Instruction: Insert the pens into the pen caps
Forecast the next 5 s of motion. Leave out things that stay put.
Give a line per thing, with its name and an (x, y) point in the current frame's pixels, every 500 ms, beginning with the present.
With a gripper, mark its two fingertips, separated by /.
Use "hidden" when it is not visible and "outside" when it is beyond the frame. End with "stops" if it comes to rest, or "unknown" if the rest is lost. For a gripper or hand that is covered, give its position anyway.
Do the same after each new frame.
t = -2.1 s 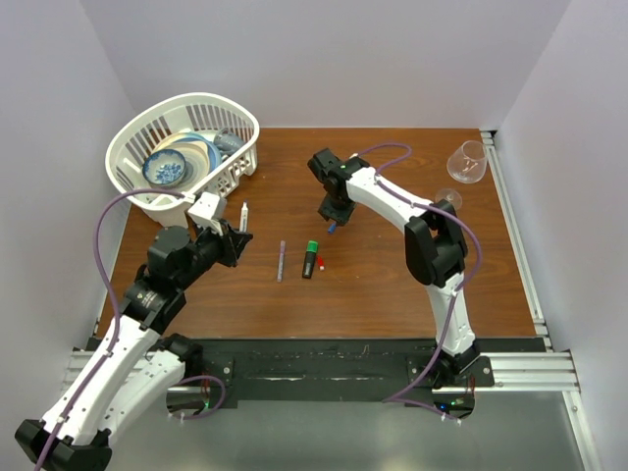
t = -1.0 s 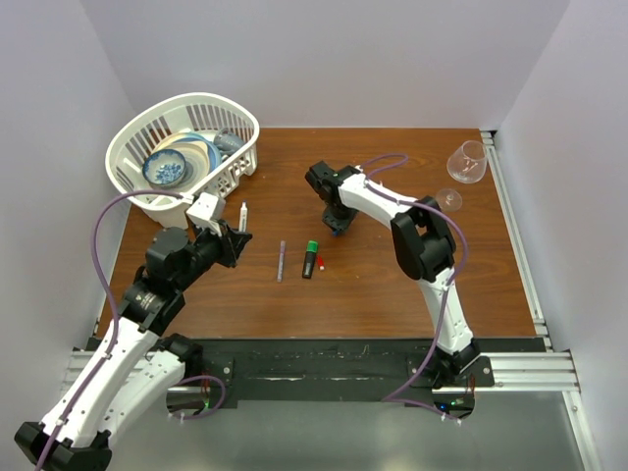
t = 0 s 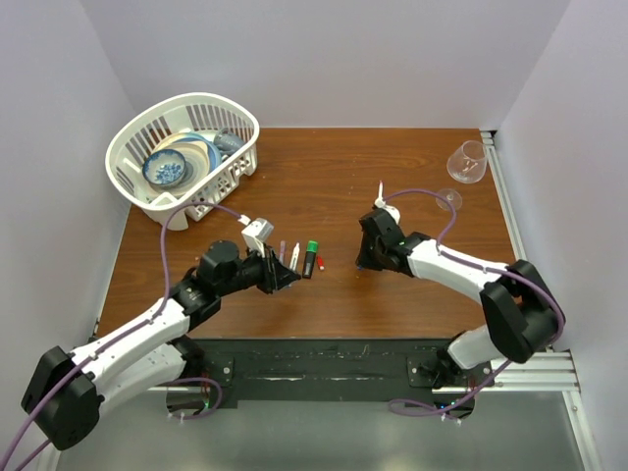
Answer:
white marker body with blue end: (293, 264) (300, 266) (303, 266) (305, 266) (306, 267) (306, 268) (307, 269) (301, 258) (296, 258) (295, 267) (296, 271)
blue pen cap: (359, 264) (342, 239) (325, 237) (312, 235) (310, 237) (311, 240) (312, 244) (305, 236) (301, 237) (300, 242) hidden
robot's left gripper: (298, 274)/(299, 275) (306, 276)/(307, 277) (311, 276)/(312, 277) (311, 276)/(312, 277) (310, 277)/(311, 278) (310, 276)/(311, 277) (311, 279)/(312, 280) (310, 266)/(311, 267) (304, 268)/(305, 271) (304, 275)/(304, 278) (305, 277)/(305, 280)
robot's right gripper: (359, 261)/(362, 262) (341, 235)/(343, 235) (319, 231)/(321, 231) (312, 226)/(314, 226) (306, 232)/(308, 232) (305, 240)/(308, 240) (307, 247)/(310, 247) (294, 257)/(305, 253) (286, 252)/(305, 241) (291, 242)/(309, 229) (298, 238)/(301, 236)

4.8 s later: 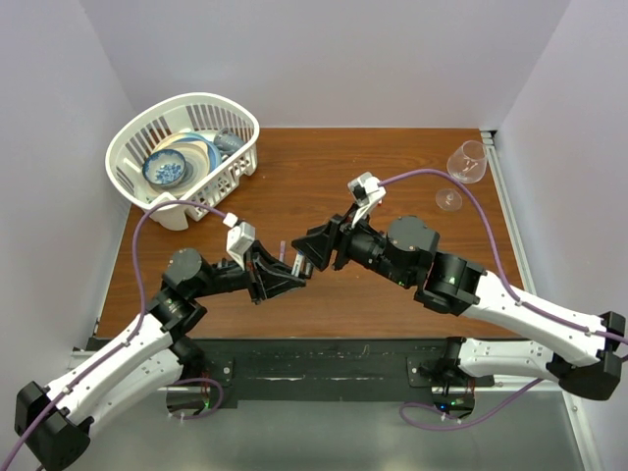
white marker body with blue end: (295, 270) (298, 274) (305, 278) (304, 281) (302, 281) (299, 280) (295, 281) (291, 272) (280, 235) (265, 249) (264, 258)
blue pen cap: hidden (304, 254) (311, 258) (310, 262) (308, 261) (304, 260) (299, 261) (293, 252) (280, 213) hidden hidden
robot's left gripper: (305, 277)/(305, 279) (307, 281)/(307, 284) (313, 285)/(313, 288) (312, 289)/(312, 291) (309, 287)/(309, 289) (307, 286)/(308, 288) (303, 288)/(303, 290) (301, 281)/(301, 284) (285, 237)/(287, 239) (259, 259)/(261, 259) (260, 267)/(266, 268)
robot's right gripper: (293, 241)/(307, 231) (300, 246)/(300, 246) (308, 254)/(308, 253) (304, 259)/(304, 258) (302, 258)/(302, 258) (299, 257)/(300, 256) (292, 261)/(293, 261) (289, 258)/(293, 255) (323, 271)/(344, 257) (347, 283)/(370, 271) (350, 280)/(375, 269)

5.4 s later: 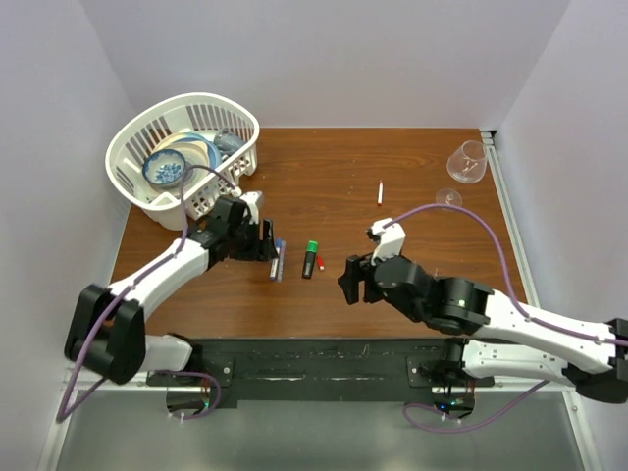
thin white pen with red tip: (381, 192) hidden (381, 192) (381, 192) (381, 197) (346, 223) (312, 246) (306, 251) (312, 254) (349, 249) (396, 240)
robot's left gripper: (254, 253)/(276, 255) (246, 241)/(275, 247) (238, 236)/(269, 243) (244, 239)/(273, 247) (245, 239)/(273, 246) (258, 241)/(282, 242) (289, 228)/(305, 228) (313, 234)/(313, 234) (315, 236)/(318, 236) (302, 220)/(313, 223) (323, 240)/(323, 240)
robot's right gripper: (339, 278)/(366, 269) (356, 220)/(381, 218) (365, 190)/(379, 189) (378, 193)/(390, 194) (381, 196)/(382, 196) (358, 237)/(358, 237) (310, 247)/(310, 247) (302, 251)/(310, 249) (308, 257)/(308, 257) (347, 256)/(347, 256) (390, 251)/(391, 251)

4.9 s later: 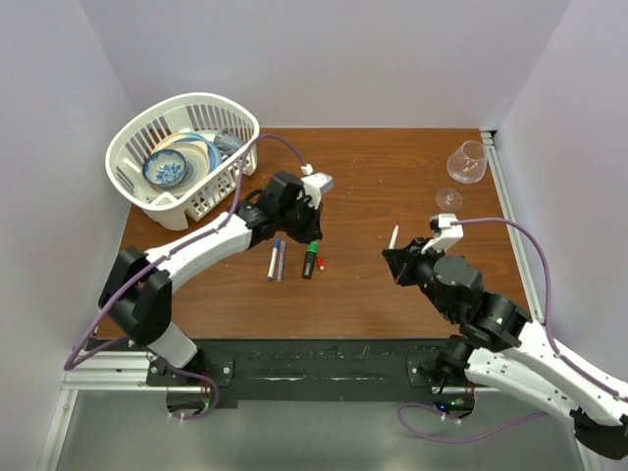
thin white pen with red tip: (392, 239) (410, 243) (410, 244) (410, 244) (410, 244) (410, 244) (410, 244) (377, 252) (340, 258) (323, 255) (322, 252)
red pen cap: (321, 263) (321, 263) (322, 261) (324, 260) hidden (322, 259) hidden hidden (324, 216) (317, 220) (318, 221)
robot's left gripper: (320, 236)/(320, 236) (324, 261)/(324, 261) (317, 268)/(317, 268) (324, 265)/(324, 265) (332, 250)/(336, 253) (324, 248)/(333, 257) (322, 253)/(327, 258) (332, 256)/(332, 256) (323, 216)/(323, 216) stops
robot's right gripper: (386, 250)/(386, 250) (402, 252)/(403, 252) (403, 253)/(404, 253) (403, 253)/(404, 253) (402, 253)/(403, 253) (403, 253)/(404, 253) (404, 252)/(405, 252) (383, 260)/(384, 259) (335, 270)/(336, 270) (319, 267)/(320, 267) (318, 264)/(318, 264)

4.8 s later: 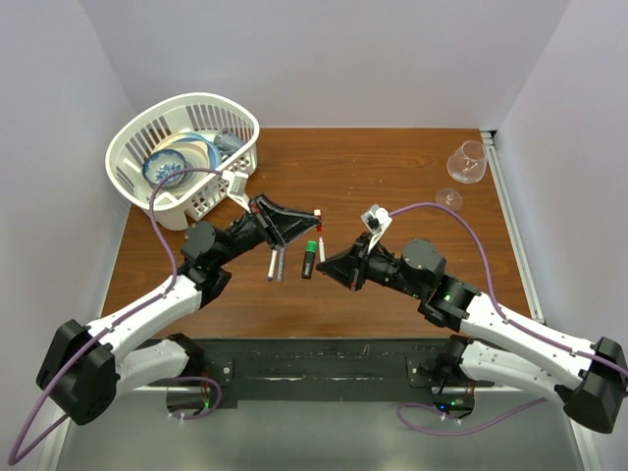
thin white pen with red tip: (322, 252) (322, 251) (322, 250) (324, 252) (324, 250) (322, 247) (323, 246) (326, 240) (329, 233) (320, 238) (301, 259)
red pen cap: (318, 221) (319, 222) (321, 223) (323, 228) (320, 229) (317, 229) (316, 230) (320, 224) (324, 218) (318, 221) (307, 237)
robot's left gripper: (319, 217)/(319, 217) (319, 218)/(319, 218) (322, 220)/(322, 221) (323, 226)/(324, 227) (326, 225)/(326, 225) (320, 227)/(320, 228) (319, 232)/(319, 233) (324, 233)/(324, 234) (328, 222)/(328, 222) (333, 208)/(333, 209) (306, 240)/(307, 240)
robot's right gripper: (318, 264)/(319, 264) (318, 264)/(318, 263) (318, 263)/(318, 263) (321, 262)/(321, 262) (324, 256)/(324, 256) (323, 253)/(324, 253) (326, 255)/(326, 255) (327, 257)/(328, 257) (333, 242)/(333, 241) (333, 239)/(340, 233) (343, 267)/(363, 248)

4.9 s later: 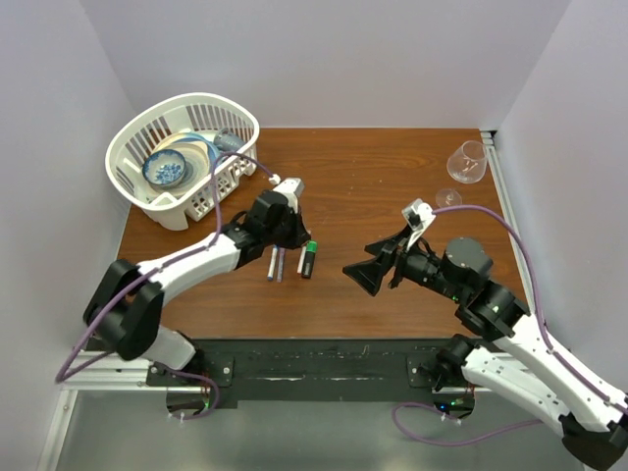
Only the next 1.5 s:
thin white pen with red tip: (302, 258) (294, 268) stops
red pen cap: (307, 237) hidden (298, 252) (298, 252)
robot's left gripper: (307, 237)/(308, 237) (297, 249)/(299, 249) (289, 225)/(318, 232) (288, 215)/(309, 237)
robot's right gripper: (343, 267)/(364, 247) (342, 269)/(364, 252) (348, 259)/(374, 246) (367, 245)/(398, 239)

